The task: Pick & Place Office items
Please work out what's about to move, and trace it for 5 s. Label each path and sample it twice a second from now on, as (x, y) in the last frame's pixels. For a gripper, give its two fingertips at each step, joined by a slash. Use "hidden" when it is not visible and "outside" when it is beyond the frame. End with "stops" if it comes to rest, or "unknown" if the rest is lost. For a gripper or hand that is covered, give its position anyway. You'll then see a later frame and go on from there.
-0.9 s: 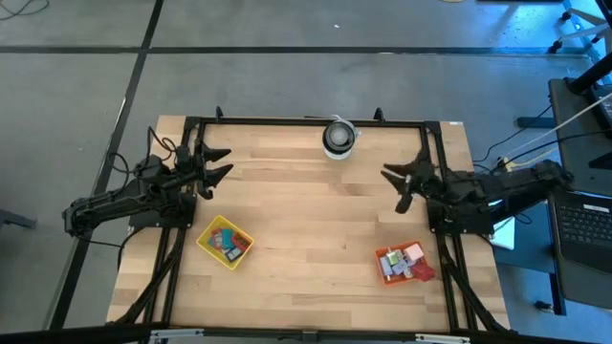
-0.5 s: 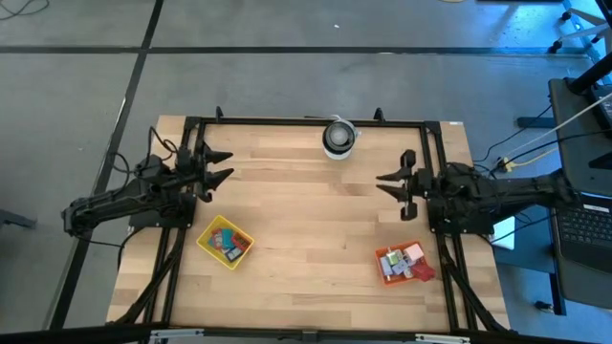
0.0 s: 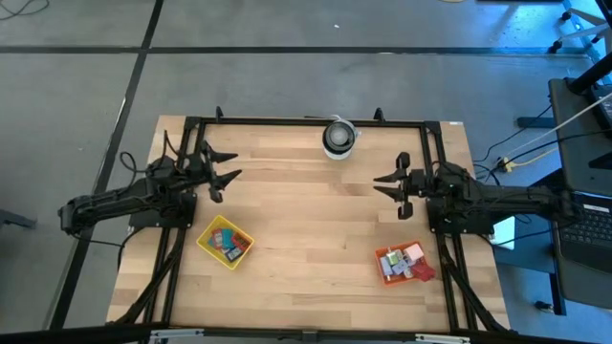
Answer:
robot's right gripper: (373, 187)/(373, 181) (373, 186)/(373, 180) (373, 184)/(373, 181) (376, 165)/(377, 162) (375, 168)/(376, 165) (378, 161)/(379, 159) stops

